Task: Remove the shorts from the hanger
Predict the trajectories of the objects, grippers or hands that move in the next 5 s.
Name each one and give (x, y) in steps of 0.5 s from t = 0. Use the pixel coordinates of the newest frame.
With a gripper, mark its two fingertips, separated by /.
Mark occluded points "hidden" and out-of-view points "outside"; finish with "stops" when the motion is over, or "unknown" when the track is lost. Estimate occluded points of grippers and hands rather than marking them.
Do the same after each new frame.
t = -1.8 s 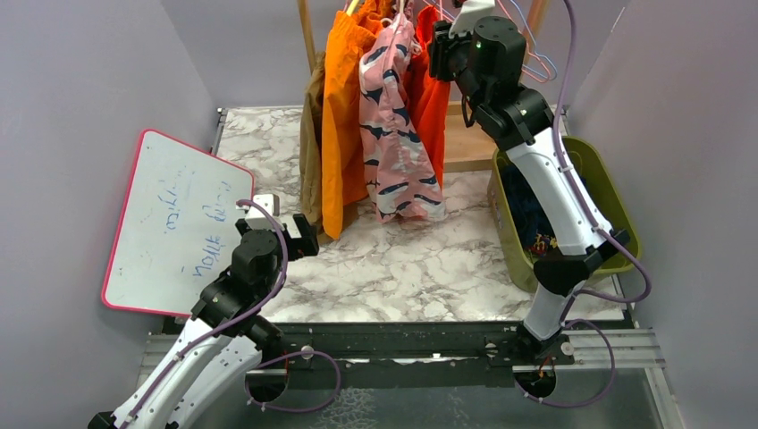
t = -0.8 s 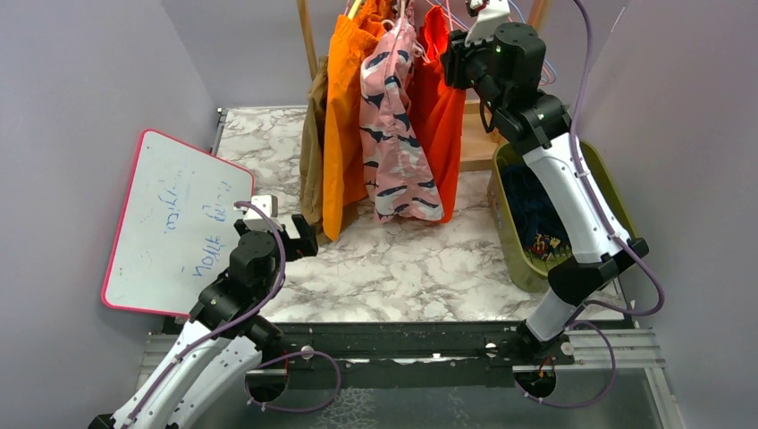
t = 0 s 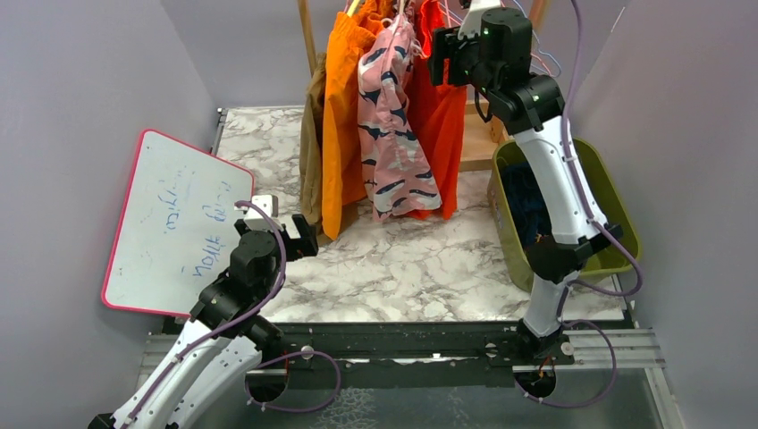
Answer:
red-orange shorts: (435, 114) (430, 113) (435, 109) (438, 111) (438, 110) (438, 110) (443, 114) (452, 130) (455, 197) (437, 212) (419, 217)
pink wire hanger: (442, 17) (438, 12) (441, 9) (443, 8) (443, 7) (444, 7) (448, 13) (461, 55) (452, 159) (429, 223) (404, 236)
robot's left gripper: (277, 227)/(313, 225) (277, 228)/(314, 226) (277, 228)/(314, 225) (277, 228)/(314, 225) (277, 228)/(314, 225) (277, 228)/(314, 225) (277, 228)/(314, 225) (276, 228)/(313, 225) (277, 227)/(314, 225) (289, 229)/(323, 227) (326, 231)/(354, 234)
robot's right gripper: (429, 62)/(460, 55) (436, 50)/(443, 48) (441, 41)/(445, 40) (447, 36)/(451, 36) (443, 33)/(447, 33) (445, 31)/(448, 31) (454, 13)/(458, 13) (472, 84)/(476, 84) (460, 194)/(463, 193) (431, 252)/(433, 251) (415, 275)/(415, 274)

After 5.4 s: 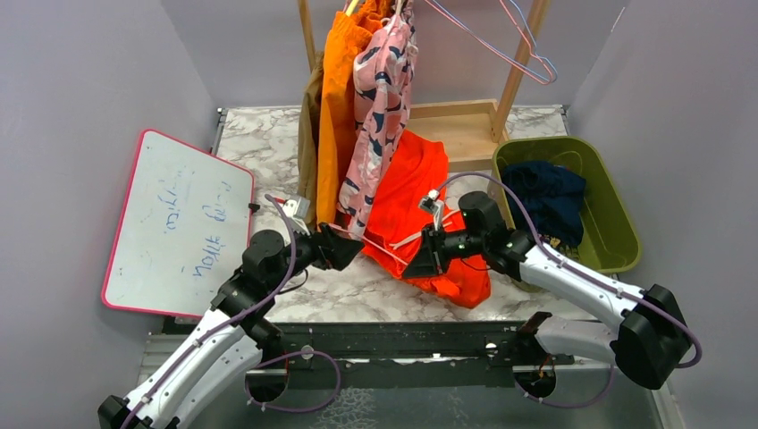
red-orange shorts: (418, 220) (416, 224) (413, 223) (410, 223) (408, 227) (406, 232) (404, 237) (404, 237) (404, 237) (386, 238) (378, 258)
pink wire hanger: (392, 239) (390, 242) (386, 242) (382, 242) (377, 244) (372, 246) (368, 249) (367, 249) (367, 249) (352, 244) (346, 251)
robot's left gripper: (342, 237)/(363, 242) (359, 235)/(367, 237) (356, 225)/(361, 227) (353, 221)/(358, 224) (351, 214)/(353, 215) (336, 211)/(338, 211) (337, 217)/(339, 217) (337, 218)/(338, 218) (336, 218)/(338, 218) (304, 217)/(305, 217) (288, 217)/(289, 217)
robot's right gripper: (403, 275)/(403, 274) (400, 276)/(401, 275) (399, 272)/(400, 271) (397, 273)/(398, 272) (392, 269)/(393, 268) (392, 263)/(399, 252) (381, 277)/(388, 268) (376, 278)/(380, 274) (373, 281)/(375, 279) (391, 272)/(391, 271) (398, 288)/(398, 286)

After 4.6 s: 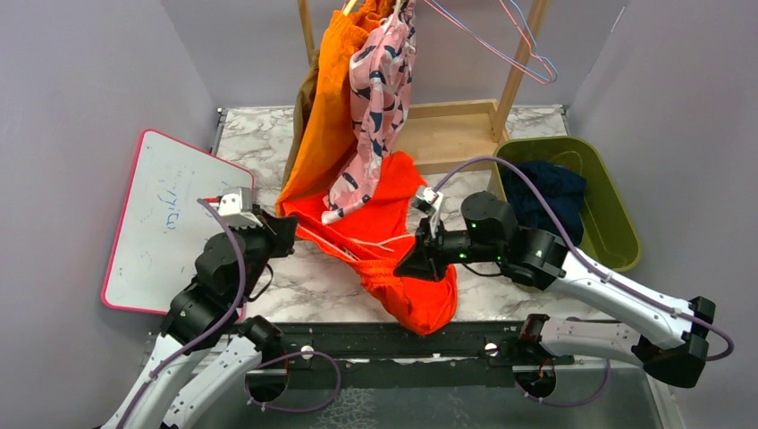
red-orange shorts: (381, 238) (377, 263) (378, 266) (378, 258) (377, 264) stops
pink wire hanger: (348, 243) (346, 254) (342, 258) (345, 263) (349, 267) (349, 261) (356, 257) (371, 255) (402, 246) (447, 223) (464, 170)
robot's left gripper: (293, 216)/(295, 216) (288, 218)/(290, 217) (289, 220)/(290, 220) (303, 224)/(304, 224) (309, 227)/(311, 227) (314, 224)/(316, 224) (311, 228)/(328, 227) (317, 235)/(346, 244) (316, 236)/(344, 249) (302, 231)/(333, 240) (300, 231)/(332, 237)
robot's right gripper: (395, 271)/(396, 270) (396, 286)/(396, 285) (391, 236)/(393, 235) (395, 249)/(398, 246) (386, 272)/(399, 259) (368, 297)/(378, 284) (390, 287)/(391, 286) (423, 293)/(423, 293) (453, 297)/(453, 297) (487, 285)/(488, 284) (488, 231)/(489, 231)

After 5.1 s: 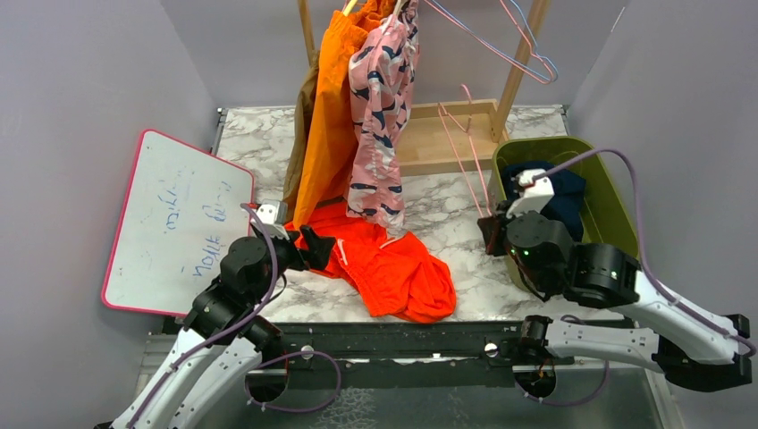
pink wire hanger: (465, 152) (463, 120) (450, 96) (458, 52) (461, 25) (463, 12) (458, 12) (457, 22) (460, 32) stops
robot's right gripper: (480, 219)/(481, 219) (474, 179)/(475, 178) (471, 141)/(472, 141) (479, 97)/(480, 97) (473, 65)/(474, 65) (476, 50)/(477, 50) (476, 53)/(477, 53) (468, 76)/(472, 76) (488, 101)/(516, 103) (468, 173)/(491, 173) (391, 274)/(409, 264)

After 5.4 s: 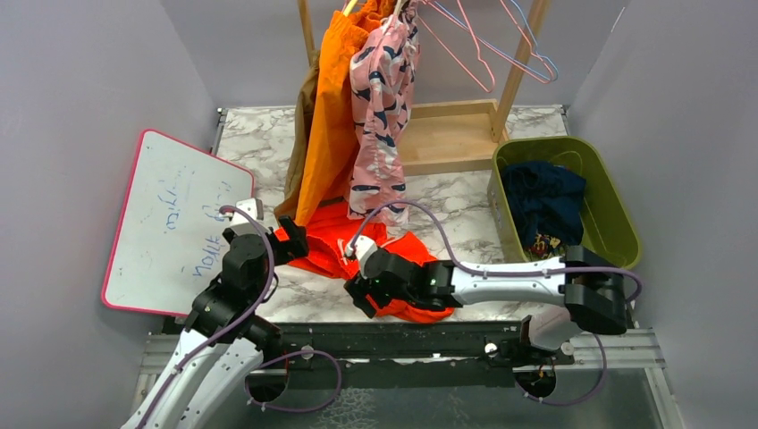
red-orange shorts: (377, 264) (377, 264) (374, 265) (374, 264) (382, 268) (385, 279) (384, 280) (385, 277) (399, 262) (434, 228) (481, 196)
robot's right gripper: (355, 300)/(372, 278) (342, 289)/(361, 268) (360, 276)/(361, 276) (367, 223)/(368, 222) (415, 257)/(417, 257) (381, 278)/(406, 268) (375, 294)/(406, 280) (393, 284)/(398, 281) (404, 262)/(411, 260) (449, 228)/(457, 227) (491, 198)/(501, 198)

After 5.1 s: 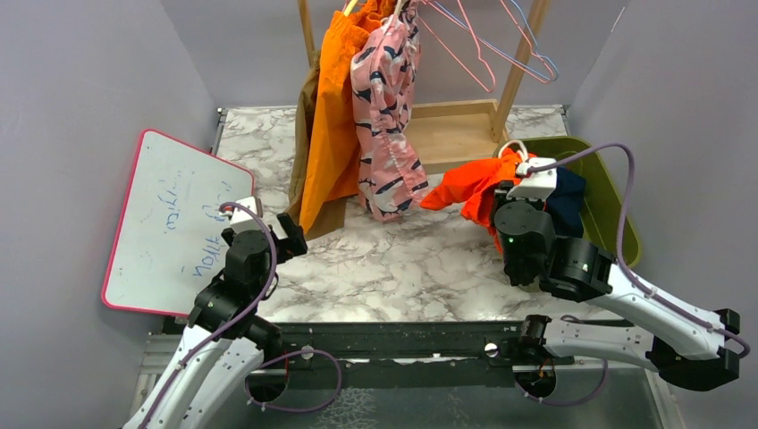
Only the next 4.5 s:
red-orange shorts: (490, 190) (512, 198) (534, 207) (550, 216) (546, 226) (547, 227) (552, 230) (554, 237) stops
robot's right gripper: (502, 186)/(512, 187) (550, 140)/(561, 142) (629, 173)/(640, 178) (545, 205)/(553, 207) (566, 226)/(573, 231) (568, 213)/(584, 228) (587, 193)/(604, 210) (537, 196)/(555, 208) (511, 186)/(533, 198) (476, 196)/(489, 186)

